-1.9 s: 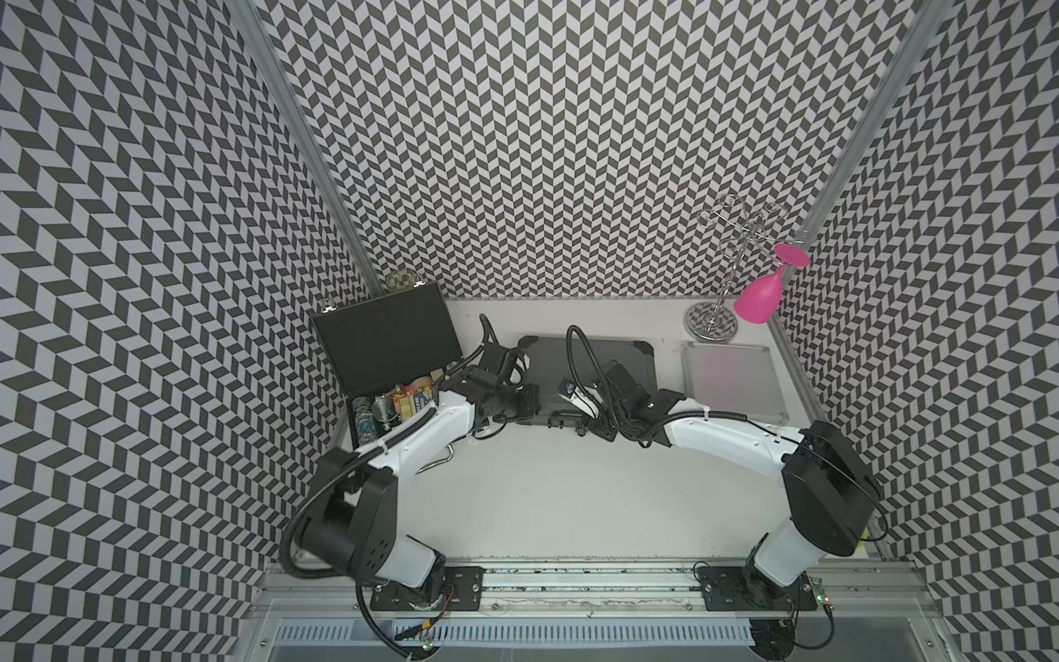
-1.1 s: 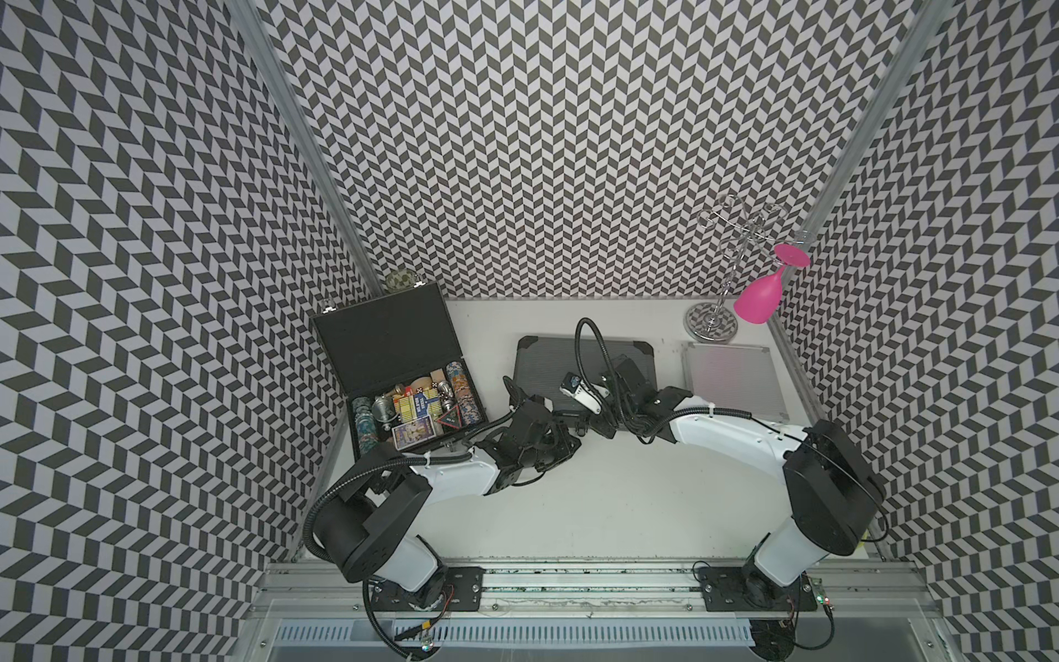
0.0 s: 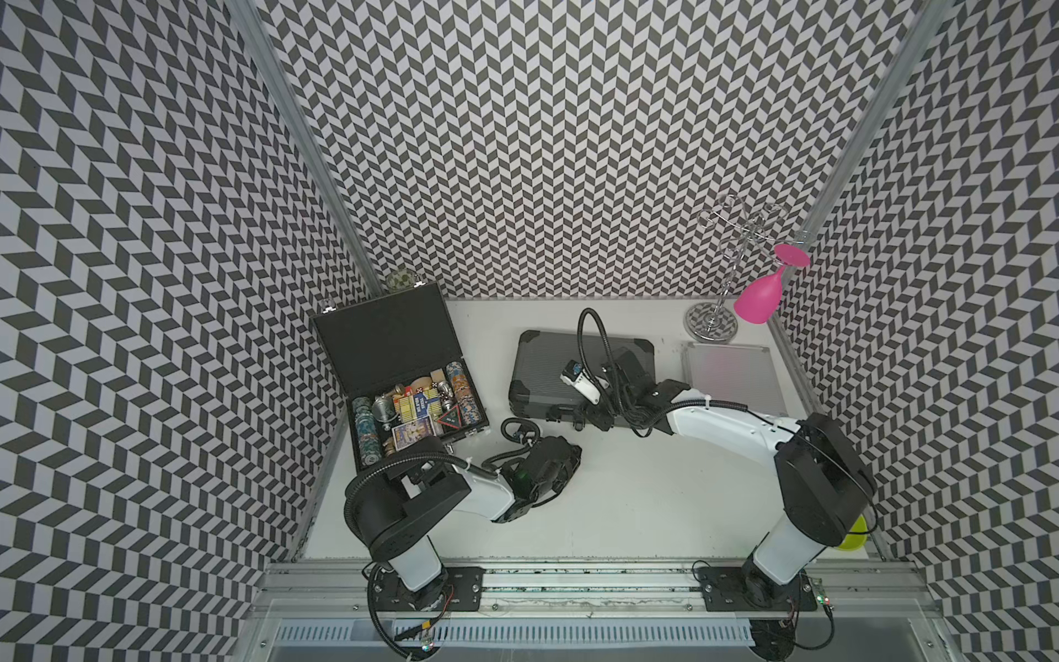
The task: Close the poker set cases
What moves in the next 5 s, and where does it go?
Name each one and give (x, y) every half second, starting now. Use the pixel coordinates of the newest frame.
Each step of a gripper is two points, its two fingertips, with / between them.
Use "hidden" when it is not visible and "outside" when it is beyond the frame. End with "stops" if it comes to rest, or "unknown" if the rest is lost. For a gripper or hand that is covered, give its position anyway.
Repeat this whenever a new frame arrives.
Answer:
robot's left gripper: (579, 448)/(579, 448) (578, 439)/(578, 438) (578, 431)/(578, 430) (581, 427)/(581, 427) (582, 427)/(582, 427) (581, 430)/(581, 429) (580, 433)/(580, 433) (565, 428)/(565, 428) (575, 427)/(575, 426) stops

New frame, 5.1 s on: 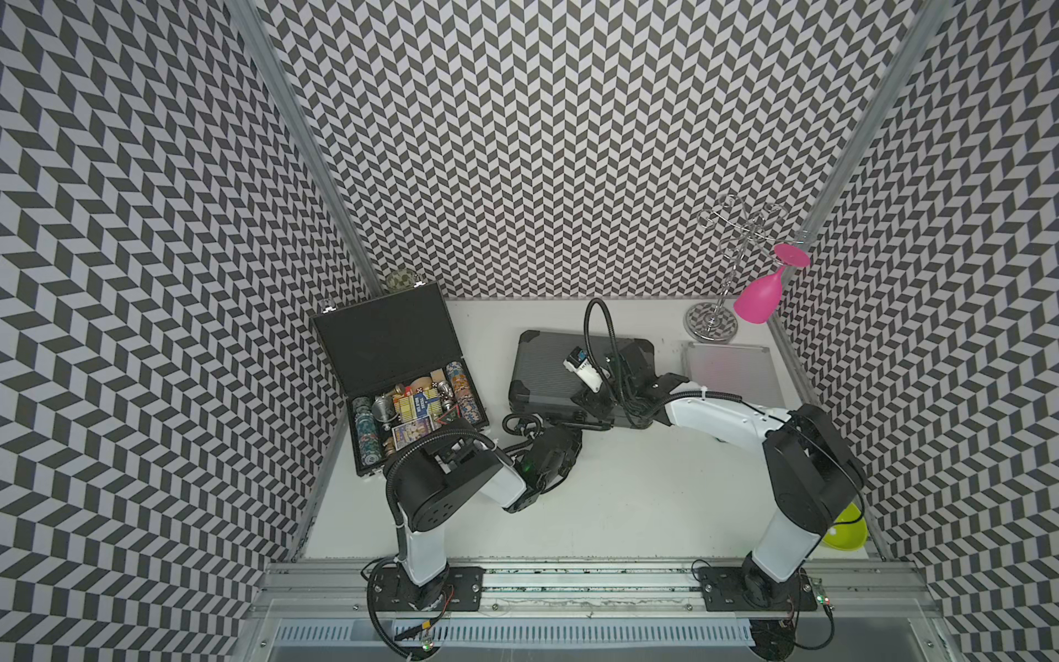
robot's left gripper: (579, 431)/(579, 430) (579, 430)/(579, 430) (571, 425)/(571, 425) (579, 430)/(579, 430) (581, 429)/(581, 429) (580, 426)/(581, 425) (563, 413)/(563, 413) (528, 398)/(532, 393) (502, 370)/(528, 354) (515, 373)/(540, 363) (519, 372)/(540, 365)
robot's right gripper: (576, 400)/(585, 387) (576, 400)/(585, 387) (576, 400)/(585, 387) (576, 399)/(585, 386) (576, 399)/(585, 386) (576, 396)/(586, 384) (576, 396)/(586, 383) (584, 393)/(600, 377) (630, 383)/(667, 374) (636, 385)/(666, 387) (635, 383)/(651, 388)

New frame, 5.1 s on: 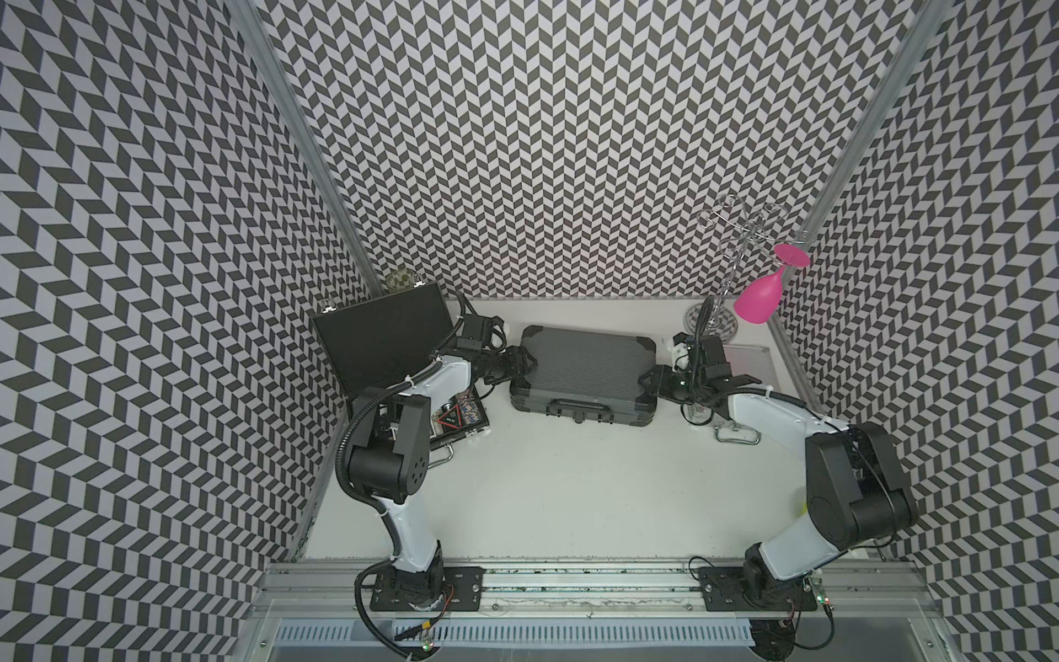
dark grey case with black corners: (584, 374) (584, 369) (586, 357) (589, 346) (592, 338) stops
robot's left gripper: (520, 372)/(539, 365) (521, 367)/(536, 361) (522, 357)/(535, 353) (529, 341)/(540, 336) (531, 336)/(547, 330) (520, 353)/(543, 345) (436, 375)/(459, 356) (428, 389)/(452, 369) (433, 400)/(456, 380) stops
robot's right gripper: (637, 381)/(651, 385) (638, 371)/(650, 376) (636, 347)/(646, 350) (639, 329)/(650, 332) (636, 322)/(652, 326) (606, 326)/(624, 325) (531, 388)/(548, 383) (487, 418)/(504, 413) (479, 415)/(495, 412) (481, 415)/(493, 413) (482, 416)/(487, 416)

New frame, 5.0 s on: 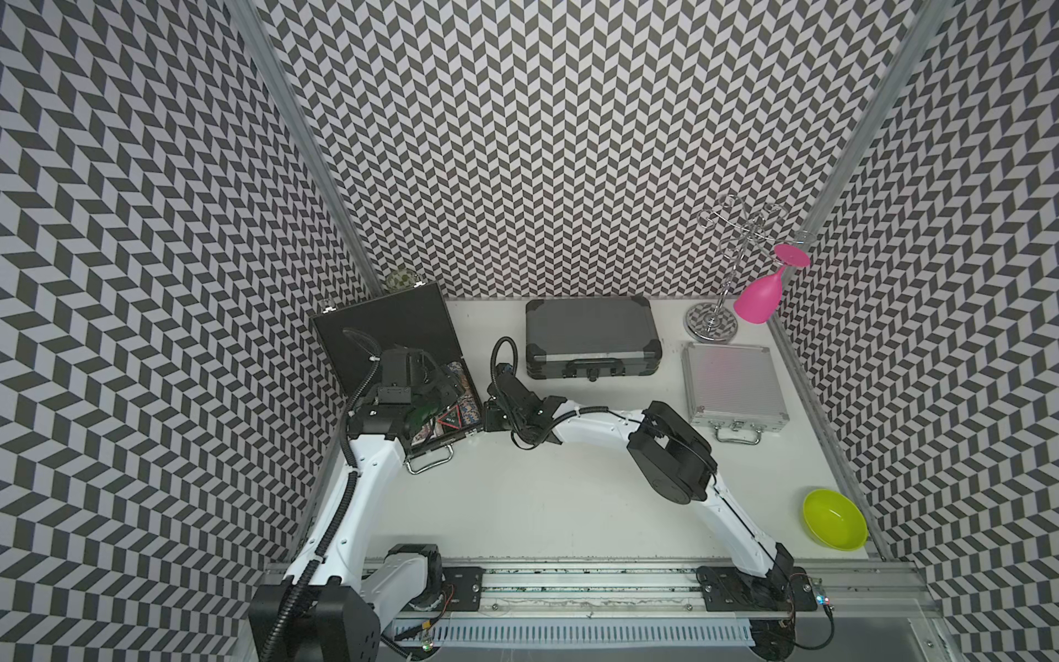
black poker case with silver handle: (402, 379) (414, 386) (444, 397) (456, 401) stops
robot's left gripper: (434, 397)/(458, 378) (434, 396)/(459, 378) (425, 404)/(452, 385) (402, 416)/(427, 393) (401, 419)/(425, 396) (406, 407)/(430, 385) (410, 405)/(435, 383) (409, 406)/(434, 384) (407, 400)/(434, 379) stops
robot's right gripper: (482, 417)/(487, 416) (498, 423)/(500, 423) (530, 437)/(533, 438) (537, 442)/(553, 442) (573, 379)/(589, 382) (577, 368)/(589, 374) (569, 365)/(580, 371) (582, 363)/(592, 370) (594, 363)/(606, 370) (583, 373)/(597, 377) (528, 414)/(543, 412)

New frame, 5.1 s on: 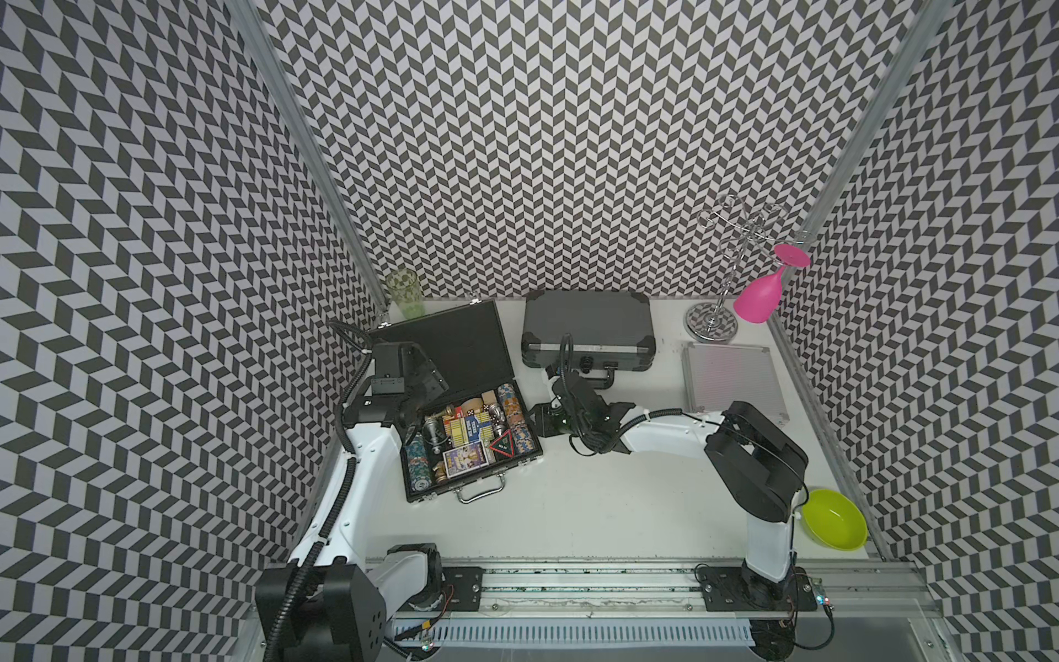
black poker case with silver handle: (457, 401) (457, 401) (462, 402) (481, 406) (516, 406) (561, 396) (581, 391) stops
robot's left gripper: (407, 394)/(435, 374) (407, 394)/(436, 374) (408, 394)/(436, 374) (411, 394)/(439, 374) (418, 393)/(446, 374) (442, 412)/(471, 398) (470, 414)/(497, 405) (488, 421)/(505, 417) (489, 426)/(501, 423) stops
robot's right gripper: (525, 416)/(540, 413) (529, 428)/(539, 427) (528, 430)/(532, 430) (553, 447)/(556, 448) (581, 453)/(584, 454) (628, 448)/(631, 450) (640, 446)/(653, 451) (645, 410)/(666, 415) (643, 338)/(660, 343) (635, 325)/(648, 327) (642, 329)/(646, 330)

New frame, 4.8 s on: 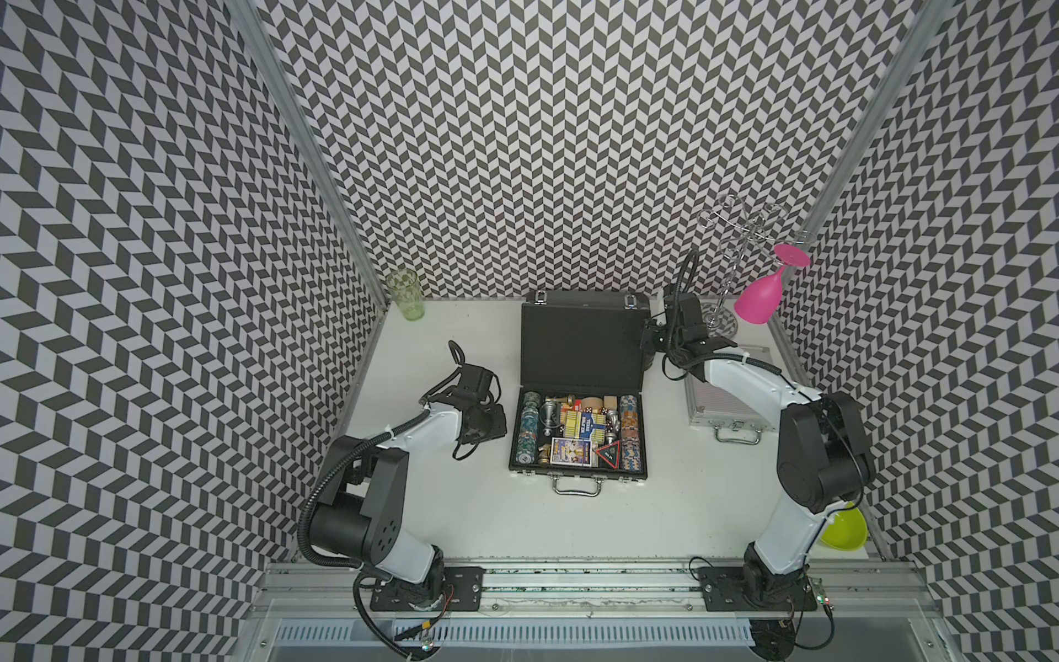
black poker case with silver handle: (581, 391) (582, 396) (581, 405) (578, 422) (577, 429) (577, 430) (577, 431) (577, 432) (577, 433) (577, 433) (585, 428)
robot's left gripper: (489, 431)/(503, 428) (483, 426)/(500, 421) (477, 417)/(494, 409) (472, 395)/(488, 384) (473, 398)/(490, 387) (479, 410)/(495, 400) (486, 433)/(502, 424) (483, 435)/(500, 426) (485, 412)/(508, 401) (514, 433)/(534, 427) (523, 432)/(538, 427)
robot's right gripper: (640, 328)/(645, 329) (649, 338)/(652, 338) (646, 354)/(652, 353) (637, 387)/(654, 384) (638, 406)/(659, 404) (642, 433)/(664, 435) (642, 459)/(663, 464) (656, 464)/(678, 471) (641, 422)/(664, 428) (625, 437)/(644, 441) (637, 419)/(648, 422)

